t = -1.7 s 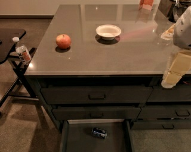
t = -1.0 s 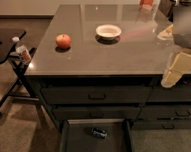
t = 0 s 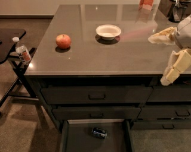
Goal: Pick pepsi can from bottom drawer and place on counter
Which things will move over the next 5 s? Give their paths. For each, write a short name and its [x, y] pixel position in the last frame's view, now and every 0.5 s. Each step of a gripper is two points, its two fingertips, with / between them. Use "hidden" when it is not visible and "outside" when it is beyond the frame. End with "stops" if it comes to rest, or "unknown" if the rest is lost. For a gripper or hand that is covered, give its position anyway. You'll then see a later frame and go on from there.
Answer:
robot gripper: [149, 39]/[163, 83] [151, 23]/[168, 82] [154, 22]/[160, 85] [157, 25]/[148, 87] [157, 23]/[143, 83] [158, 22]/[141, 82] [154, 32]/[134, 91] [149, 43]/[128, 103] [146, 47]/[127, 108] [140, 71]/[129, 127] [141, 90]/[132, 139]

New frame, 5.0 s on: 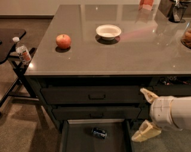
robot gripper: [141, 90]/[132, 139] [142, 93]/[132, 141] [138, 99]/[129, 144] [130, 106]/[123, 148] [124, 113]/[120, 151] [121, 119]/[118, 151] [121, 121]/[118, 151] [117, 121]/[113, 151] [113, 120]/[109, 150] [110, 121]/[107, 150] [107, 122]/[106, 151]

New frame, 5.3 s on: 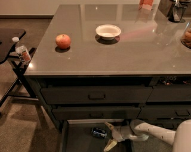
blue pepsi can: [99, 133] [99, 133] [99, 133] [99, 133] [99, 133] [98, 134] [97, 136] [103, 138] [112, 140] [121, 132] [127, 123]
robot gripper: [105, 123]/[104, 151] [104, 123]/[102, 150] [103, 125]/[99, 151] [101, 125]/[97, 148] [99, 126]/[95, 145] [98, 128]/[95, 143] [96, 131]/[95, 140] [103, 133]/[102, 143] [112, 135]/[110, 146] [120, 126]/[119, 137] [126, 117]/[125, 128]

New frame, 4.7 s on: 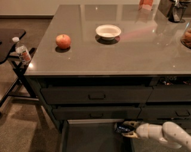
blue pepsi can: [124, 129] [129, 120] [132, 117] [134, 118] [143, 108] [155, 88] [158, 77] [157, 69] [146, 46] [125, 41] [114, 42]
robot gripper: [123, 123]/[122, 134] [128, 114]/[126, 125] [130, 111]/[129, 123] [133, 112]/[132, 125] [142, 102]/[141, 116] [153, 81]/[151, 97] [157, 69]/[154, 87] [155, 61]/[153, 80] [145, 37]/[144, 58] [123, 32]/[124, 50] [112, 33]/[113, 50]

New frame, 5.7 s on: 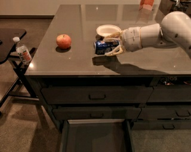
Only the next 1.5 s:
blue pepsi can: [107, 47] [107, 47] [107, 45] [103, 49]
robot gripper: [104, 39]/[105, 54] [103, 39]/[105, 54] [103, 37]/[104, 52] [105, 29]/[108, 60]

